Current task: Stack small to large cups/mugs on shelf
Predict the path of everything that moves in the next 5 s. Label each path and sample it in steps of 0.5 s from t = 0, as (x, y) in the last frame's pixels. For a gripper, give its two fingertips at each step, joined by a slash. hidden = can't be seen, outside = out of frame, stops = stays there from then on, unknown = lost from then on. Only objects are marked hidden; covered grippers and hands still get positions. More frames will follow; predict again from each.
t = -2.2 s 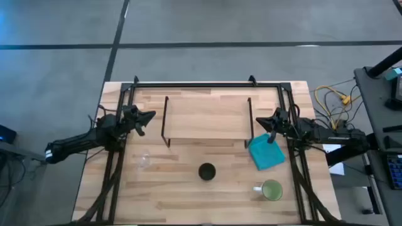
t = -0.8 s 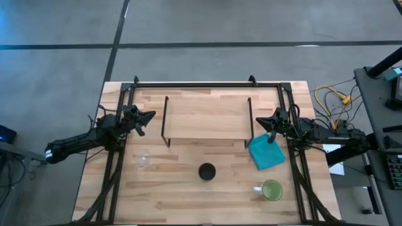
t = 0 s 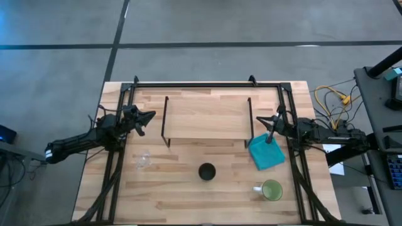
robot's left gripper: (156, 113)/(156, 114) (156, 113)/(156, 114) (156, 113)/(156, 114) (154, 112)/(154, 112) (151, 111)/(151, 111) (148, 102)/(149, 102) (146, 99)/(146, 99) (143, 98)/(143, 99) (141, 98)/(141, 98) stops
robot's right gripper: (256, 117)/(256, 117) (256, 117)/(256, 117) (256, 117)/(256, 117) (264, 108)/(264, 108) (250, 112)/(250, 112) (233, 122)/(233, 122) (221, 135)/(221, 134) (215, 157)/(215, 153) (212, 162)/(214, 159) (211, 168)/(213, 165) (210, 168)/(212, 165)

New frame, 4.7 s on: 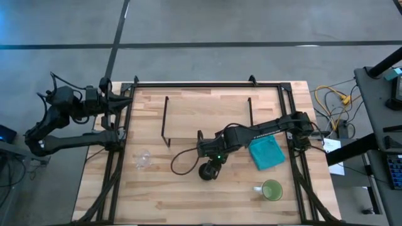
dark tumbler cup: (207, 171) (207, 171) (208, 175) (215, 161) (214, 127) (226, 115) (239, 120) (243, 118) stops
robot's left gripper: (140, 97)/(140, 98) (139, 97)/(139, 98) (138, 97)/(138, 98) (137, 97)/(137, 97) (138, 97)/(138, 98) (138, 97)/(138, 97) (137, 95)/(137, 95) (148, 94)/(148, 94) (146, 90)/(146, 91) stops
robot's right gripper: (211, 169)/(212, 165) (210, 168)/(212, 165) (211, 165)/(211, 165) (220, 149)/(220, 149) (223, 116)/(223, 116) (237, 104)/(237, 104) (249, 112)/(249, 112) (250, 107)/(250, 107) (249, 107)/(250, 106) (243, 105)/(245, 103) (240, 109)/(241, 106)

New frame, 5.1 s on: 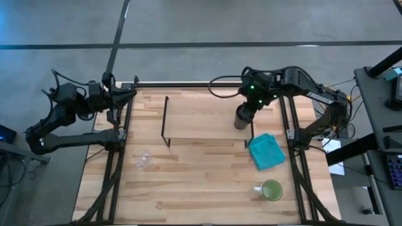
white and green mug: (270, 190) (270, 190) (270, 190) (270, 190) (270, 190) (270, 190) (270, 190) (270, 190) (270, 190) (265, 189) (247, 173)
robot's right gripper: (239, 112)/(241, 109) (245, 133)/(246, 132) (262, 165)/(264, 163) (273, 183)/(274, 181) (273, 182)/(274, 180) (274, 187)/(275, 184) (275, 184)/(277, 182) (274, 185)/(275, 183) (274, 184)/(274, 183) (268, 183)/(268, 183) (253, 167)/(253, 167)

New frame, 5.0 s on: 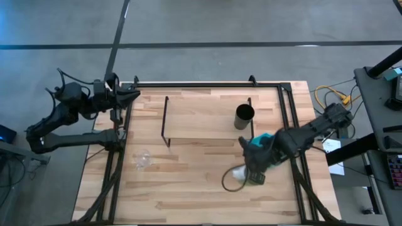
white and green mug: (247, 173) (232, 148) (217, 132) (210, 121) (211, 121) stops
robot's left gripper: (149, 91)/(149, 91) (159, 94)/(159, 94) (175, 97)/(175, 98) (184, 105)/(184, 106) (186, 110)/(186, 111) (192, 118)/(192, 118) (194, 116)/(194, 118) (198, 114)/(197, 118) (201, 116)/(201, 118) (204, 120)/(204, 122) (205, 122)/(205, 123)
robot's right gripper: (253, 167)/(253, 167) (237, 140)/(237, 140) (221, 123)/(221, 123) (217, 112)/(217, 112) stops

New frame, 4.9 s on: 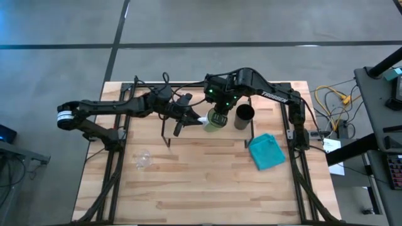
robot's left gripper: (205, 122)/(205, 123) (206, 123)/(205, 124) (206, 125)/(205, 126) (205, 124)/(205, 125) (203, 121)/(203, 122) (202, 119)/(202, 121) (202, 118)/(201, 120) stops

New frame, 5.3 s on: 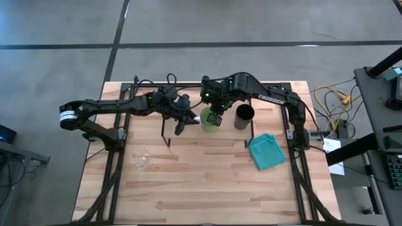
robot's left gripper: (199, 117)/(199, 119) (199, 116)/(199, 118) (198, 115)/(198, 118) (198, 114)/(198, 119) (198, 115)/(198, 119) (197, 114)/(197, 118) (192, 112)/(191, 116) (169, 120)/(168, 124) (144, 138)/(144, 141) (138, 147)/(139, 150) (138, 148)/(140, 151)
robot's right gripper: (212, 112)/(213, 111) (212, 111)/(212, 111) (211, 113)/(212, 110) (211, 112)/(212, 110) (211, 112)/(212, 110) (211, 113)/(212, 109) (212, 110)/(214, 106) (216, 121)/(216, 118) (210, 148)/(210, 145) (208, 158)/(208, 154) (208, 157)/(208, 154)

